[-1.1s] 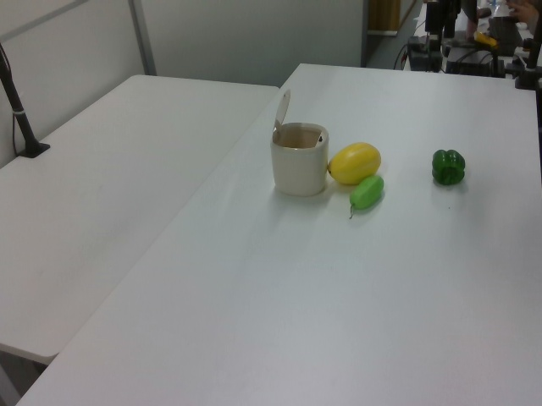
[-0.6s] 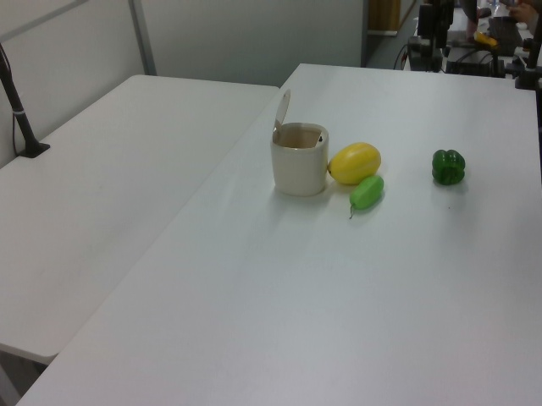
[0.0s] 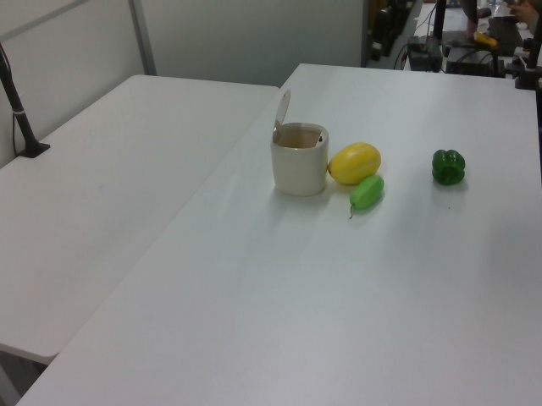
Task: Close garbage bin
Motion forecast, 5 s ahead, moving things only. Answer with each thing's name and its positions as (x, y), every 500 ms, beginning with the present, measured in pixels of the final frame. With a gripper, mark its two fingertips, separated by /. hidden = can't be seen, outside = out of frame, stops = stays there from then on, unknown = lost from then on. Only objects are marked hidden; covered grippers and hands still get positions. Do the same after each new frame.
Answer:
white garbage bin lid: (282, 111) (282, 111) (282, 111) (284, 112) (289, 117) (296, 127) (299, 134) stops
gripper: (381, 56)/(372, 60) (320, 61)/(320, 61) (284, 63)/(284, 63) (276, 82)/(276, 82) (291, 107)/(291, 107) (304, 121)/(303, 121) (308, 137)/(308, 137) (309, 137)/(309, 137) (353, 106)/(352, 106) (410, 72)/(400, 79) (442, 58)/(430, 74)

